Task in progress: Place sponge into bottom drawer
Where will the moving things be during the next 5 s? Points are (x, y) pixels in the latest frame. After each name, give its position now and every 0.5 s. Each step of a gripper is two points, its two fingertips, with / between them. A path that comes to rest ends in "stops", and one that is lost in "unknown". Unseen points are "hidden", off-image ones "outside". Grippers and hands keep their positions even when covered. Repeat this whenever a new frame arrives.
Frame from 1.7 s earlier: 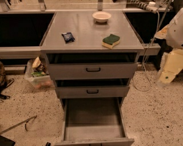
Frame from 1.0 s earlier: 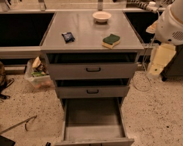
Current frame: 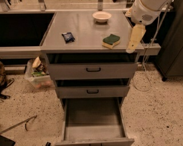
robot gripper with yellow fingers: (129, 52)/(125, 16) (126, 48)/(120, 13) (125, 44)/(119, 9) (124, 42)/(117, 9) (125, 43)/(116, 13) (122, 44)/(112, 15) (119, 46)/(108, 19) (116, 48)/(105, 22) (115, 49)/(103, 24) (115, 50)/(103, 25) (114, 52)/(103, 28)

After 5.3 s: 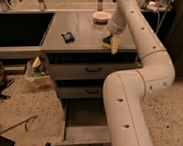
green and yellow sponge: (111, 41) (111, 41) (111, 42) (110, 40) (108, 32) (106, 25) (107, 25) (115, 20) (113, 30) (107, 48) (101, 65)
robot gripper with yellow fingers: (114, 53)/(103, 30) (111, 53)/(103, 36) (110, 51)/(104, 38) (109, 48)/(103, 35) (106, 40)/(102, 27) (104, 34)/(100, 20) (105, 34)/(102, 20) (112, 31)/(109, 14) (111, 41)/(108, 24) (105, 58)/(102, 42) (99, 74)/(96, 60)

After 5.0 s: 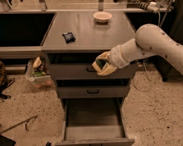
green and yellow sponge: (101, 65) (99, 78) (94, 97) (90, 104) (89, 106) (87, 117) (85, 122) (84, 122) stops
robot gripper with yellow fingers: (99, 74)/(96, 60) (97, 87)/(95, 73) (92, 105)/(91, 92) (87, 112)/(86, 99) (87, 113)/(86, 102) (85, 124)/(85, 113) (83, 128)/(84, 118) (81, 127)/(83, 117) (81, 126)/(82, 117) stops

